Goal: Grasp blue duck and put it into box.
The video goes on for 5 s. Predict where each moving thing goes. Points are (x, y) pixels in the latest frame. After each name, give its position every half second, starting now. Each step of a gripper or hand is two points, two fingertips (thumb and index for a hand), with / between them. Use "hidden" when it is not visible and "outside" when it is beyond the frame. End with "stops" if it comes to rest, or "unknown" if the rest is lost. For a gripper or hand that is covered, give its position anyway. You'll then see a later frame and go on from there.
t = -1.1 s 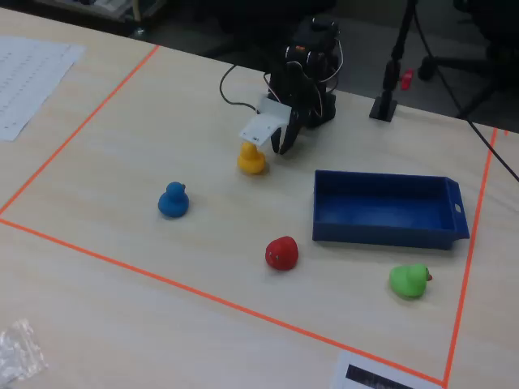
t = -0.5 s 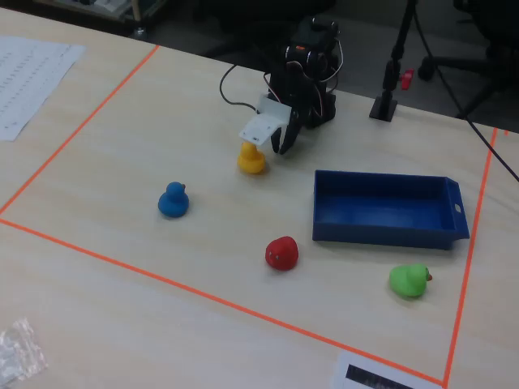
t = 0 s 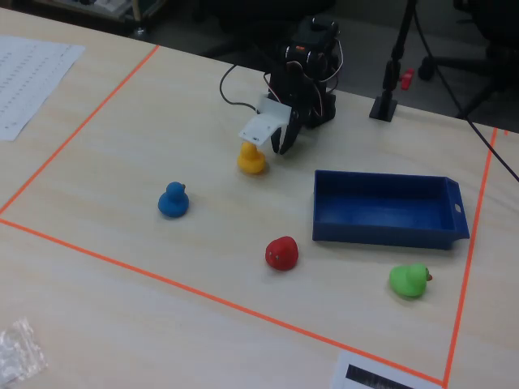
blue rubber duck: (174, 201) (174, 201) (174, 201) (174, 201) (174, 201) (174, 201) (174, 202) (175, 203) (176, 205) (180, 197) (230, 167)
human hand: outside outside outside (63, 10)/(55, 19) (122, 29)/(113, 38) (161, 42)/(151, 50) (208, 52)/(198, 60) (287, 67)/(276, 76) (365, 83)/(355, 92) (403, 59)/(394, 73) (433, 32)/(423, 47)
gripper: (279, 153)/(279, 153) (279, 153)/(279, 153) (271, 151)/(272, 151) (157, 86)/(163, 94) (126, 105)/(133, 121) (156, 162)/(168, 178) (152, 174)/(163, 192) (166, 194)/(177, 211) (168, 205)/(175, 216) (170, 202)/(171, 205) (184, 159)/(185, 161)

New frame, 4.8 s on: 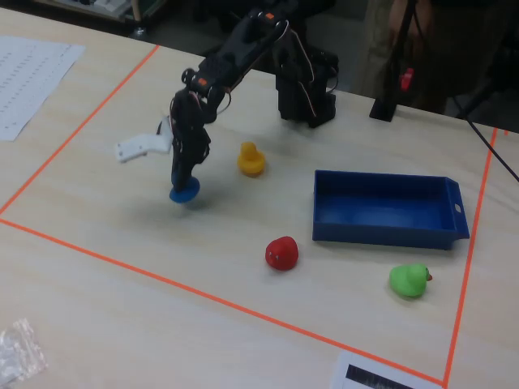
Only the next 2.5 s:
blue rubber duck: (184, 186) (298, 139) (366, 187) (392, 206) stops
human hand: (427, 39)/(418, 55) (444, 23)/(431, 36) (413, 28)/(400, 37) outside outside outside
gripper: (175, 189)/(175, 191) (284, 142)/(287, 143) (381, 181)/(386, 183) (328, 173)/(351, 182) (275, 139)/(275, 139) (286, 155)/(286, 155)

